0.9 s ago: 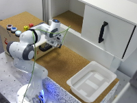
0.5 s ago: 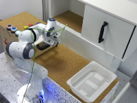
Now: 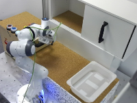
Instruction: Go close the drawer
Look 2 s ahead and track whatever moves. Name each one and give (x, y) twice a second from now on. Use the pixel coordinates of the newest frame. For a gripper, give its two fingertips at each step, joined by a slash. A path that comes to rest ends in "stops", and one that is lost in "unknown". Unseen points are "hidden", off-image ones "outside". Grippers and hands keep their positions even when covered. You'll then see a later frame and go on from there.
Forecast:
wooden drawer with black handle: (36, 41) (34, 40) (33, 39) stops
gripper: (48, 42)/(48, 42) (46, 40)/(46, 40) (44, 38)/(44, 38) (45, 35)/(45, 35) (47, 34)/(44, 33)

